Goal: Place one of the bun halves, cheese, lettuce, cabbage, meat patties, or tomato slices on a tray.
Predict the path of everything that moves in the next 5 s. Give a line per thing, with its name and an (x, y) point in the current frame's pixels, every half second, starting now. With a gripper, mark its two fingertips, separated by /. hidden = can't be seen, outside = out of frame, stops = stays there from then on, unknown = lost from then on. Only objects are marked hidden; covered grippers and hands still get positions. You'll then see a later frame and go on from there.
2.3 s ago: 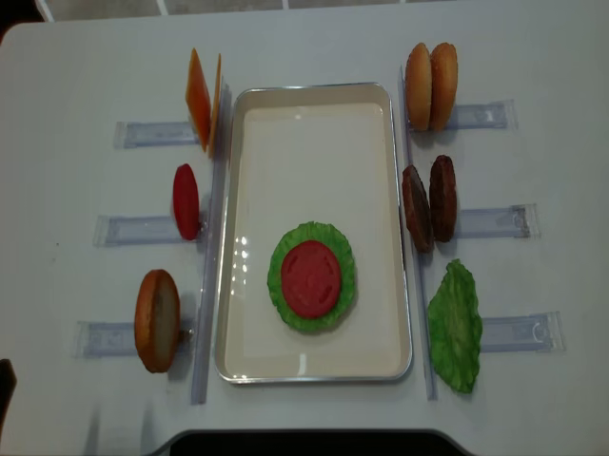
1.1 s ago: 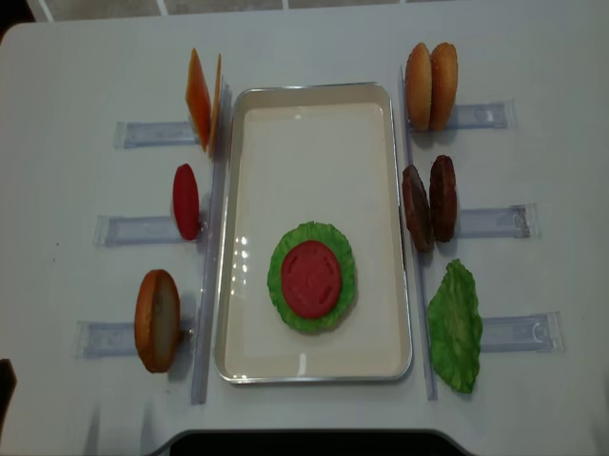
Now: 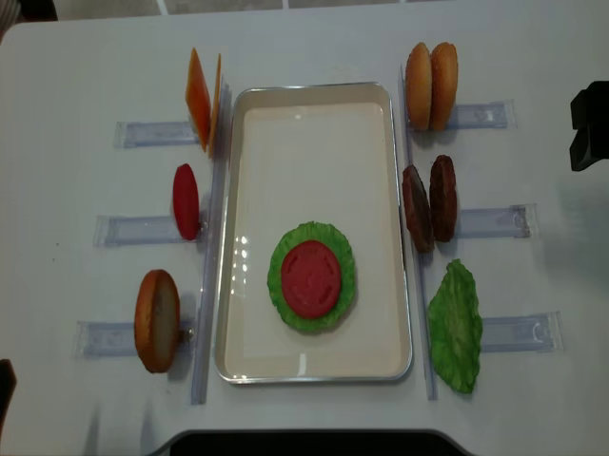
right gripper: (575, 169)/(607, 184) (524, 156)/(583, 170) (471, 153)/(548, 164) (407, 179)/(484, 183) (366, 200)/(443, 198) (354, 212)/(432, 206) (364, 211)/(438, 203) (368, 212)/(440, 203) (371, 219)/(437, 210) (382, 216)/(433, 207) (393, 212)/(429, 204)

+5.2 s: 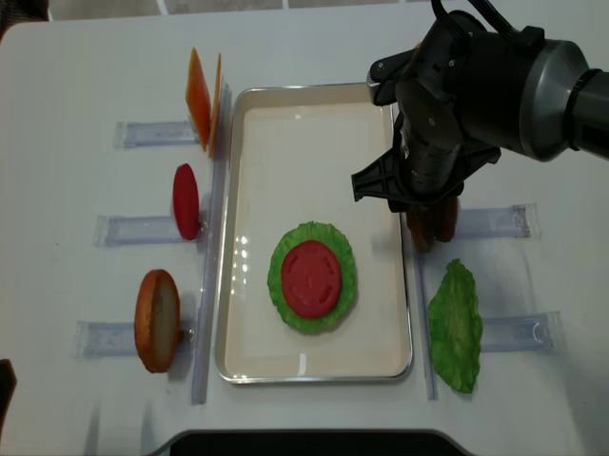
brown meat patty: (418, 209) (422, 207) (421, 200) (413, 185) (338, 214) (292, 245) (278, 272) (295, 272) (296, 271) (301, 271) (308, 273)
right gripper: (397, 211)/(428, 203) (407, 207)/(426, 201) (406, 198)/(425, 193) (405, 179)/(422, 174) (339, 202)/(335, 188) (294, 235)/(283, 217) (280, 261)/(271, 243) (297, 263)/(288, 244) (297, 262)/(288, 244) (302, 259)/(292, 239) (323, 244)/(311, 225)

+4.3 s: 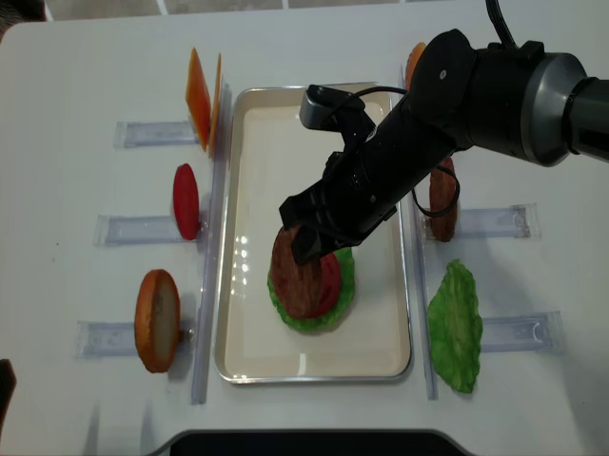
brown meat patty: (297, 271) (306, 272) (309, 273) stops
right gripper: (298, 262)/(288, 243) (307, 255)/(296, 234) (356, 222)/(341, 210) (414, 182)/(394, 184) (474, 173)/(462, 181) (535, 188)/(542, 197) (586, 200)/(607, 211) outside outside outside outside

